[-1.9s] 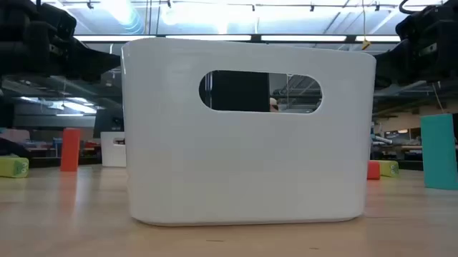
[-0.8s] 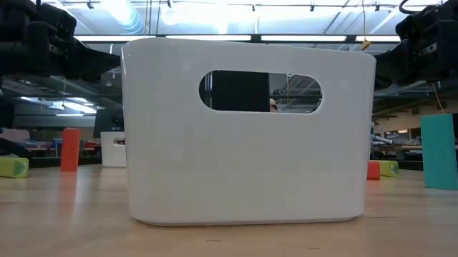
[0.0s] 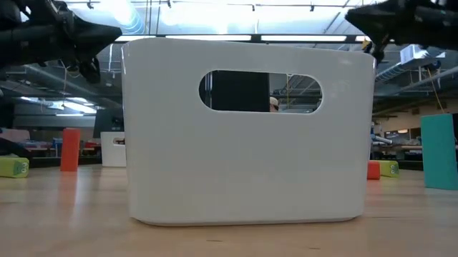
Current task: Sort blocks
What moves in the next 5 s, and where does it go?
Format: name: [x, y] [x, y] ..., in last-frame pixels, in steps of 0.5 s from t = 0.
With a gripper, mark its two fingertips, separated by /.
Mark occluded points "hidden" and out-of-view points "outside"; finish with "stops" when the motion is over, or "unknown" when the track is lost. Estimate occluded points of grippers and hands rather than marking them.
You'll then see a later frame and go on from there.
red block: [370, 170] [370, 170] [370, 170] [370, 170] [370, 170] [370, 170] [369, 169] [366, 164] [342, 141] [319, 119] hidden
robot's left gripper: [121, 32]/[120, 31] [125, 37]/[125, 36] [146, 45]/[146, 44] [174, 41]/[174, 39] [180, 40]/[181, 36] [179, 39]/[180, 35] [178, 36]/[178, 32] [177, 35]/[178, 30] [174, 48]/[175, 44] [173, 52]/[174, 48] [173, 52]/[174, 48]
robot's right gripper: [346, 11]/[344, 15] outside [310, 38]/[308, 41] [320, 97]/[319, 100] [335, 143]/[330, 143] [337, 157]/[331, 154] [340, 181]/[336, 175] [334, 164]/[333, 162] [311, 79]/[313, 79] [317, 114]/[320, 114] [310, 119]/[323, 118]

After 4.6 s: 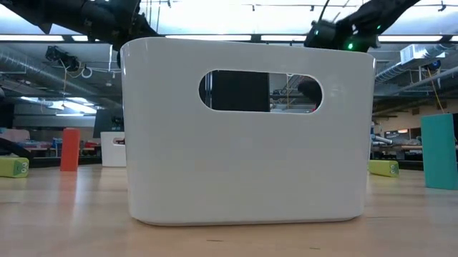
robot's left gripper: [173, 52]/[174, 48] [173, 52]/[174, 48] [170, 85]/[171, 83] [85, 76]/[76, 68] outside outside outside outside outside [150, 67]/[150, 68] [154, 83]/[159, 83]
robot's right gripper: [318, 119]/[321, 119] [304, 106]/[318, 107] [284, 55]/[292, 60] [280, 56]/[288, 61] [279, 53]/[286, 58] [278, 52]/[286, 57] [278, 52]/[286, 57] [278, 52]/[285, 57] [279, 52]/[285, 57] [278, 51]/[285, 55] [277, 45]/[282, 51]

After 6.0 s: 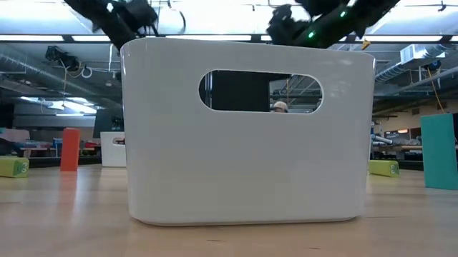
yellow-green block: hidden hidden hidden hidden [228, 89] [240, 56] hidden hidden hidden hidden hidden
robot's left gripper: [157, 92]/[172, 88] [156, 52]/[168, 42] [157, 49]/[168, 38] [155, 51]/[166, 42] [154, 52]/[166, 42] [154, 52]/[166, 43] [155, 53]/[166, 43] [151, 56]/[162, 47] [114, 78]/[125, 73] [84, 100]/[85, 99] [77, 123]/[75, 127]
robot's right gripper: [249, 76]/[256, 81] [229, 116]/[237, 119] [220, 142]/[229, 142] [221, 146]/[224, 146] [222, 101]/[224, 102] [241, 30]/[237, 36] [230, 22]/[216, 50] outside/[231, 18] [286, 47]/[287, 58] [293, 51]/[295, 61] [293, 50]/[294, 61]

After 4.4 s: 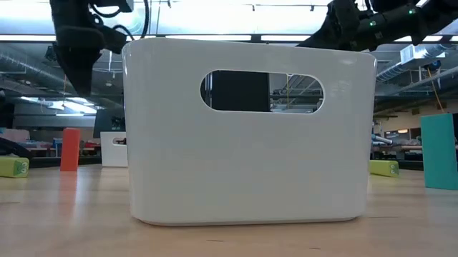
long red block: [70, 150] [70, 150] [70, 150] [70, 150] [72, 147] [112, 126] [230, 69] [286, 94] [306, 114] hidden hidden
robot's left gripper: [84, 98]/[87, 96] [74, 121]/[72, 125] [69, 137]/[66, 144] [74, 143]/[74, 148] [71, 146]/[71, 148] [112, 118]/[113, 118] [228, 66]/[230, 63] [286, 91]/[289, 88] [310, 111]/[315, 104] [301, 82]/[308, 71] [222, 47]/[225, 37]
robot's right gripper: [293, 50]/[295, 61] [293, 51]/[295, 61] [293, 50]/[294, 60] [293, 49]/[294, 60] [293, 49]/[294, 60] [292, 44]/[293, 55] outside outside outside outside [271, 37]/[276, 47]

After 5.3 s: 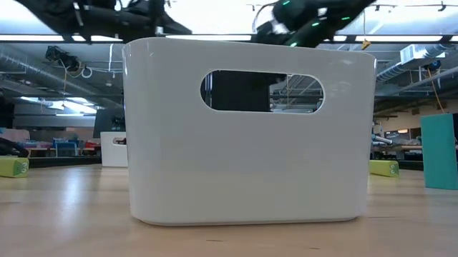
robot's left gripper: [189, 42]/[192, 32] [174, 39]/[176, 27] stops
robot's right gripper: [244, 83]/[248, 87] [223, 124]/[222, 124] [228, 150]/[226, 149] [234, 142]/[232, 141] [253, 117]/[252, 121] [303, 104]/[302, 107] [364, 82]/[355, 96] [422, 61]/[410, 87] [436, 109]/[430, 123] [436, 142]/[433, 147] [435, 146]/[435, 148]

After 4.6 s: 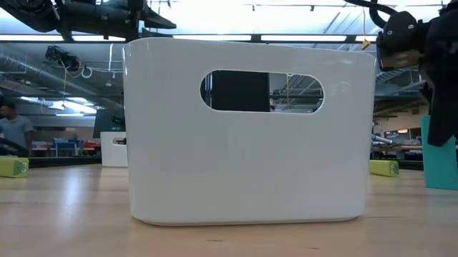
teal block: [439, 151] [442, 151] [317, 79] hidden hidden hidden hidden hidden hidden hidden hidden
robot's left gripper: [174, 37]/[176, 26] [174, 37]/[176, 26] [174, 26]/[175, 14] outside outside outside outside [162, 75]/[164, 66] [84, 104]/[77, 102] [48, 134]/[33, 133] [19, 155]/outside
robot's right gripper: [434, 143]/[432, 148] [435, 146]/[434, 147] [313, 68]/[315, 71] [201, 65]/[204, 69] [151, 86]/[155, 89] [143, 95]/[153, 101] [192, 71]/[198, 76] [270, 38]/[272, 46] [282, 29]/[283, 38] stops

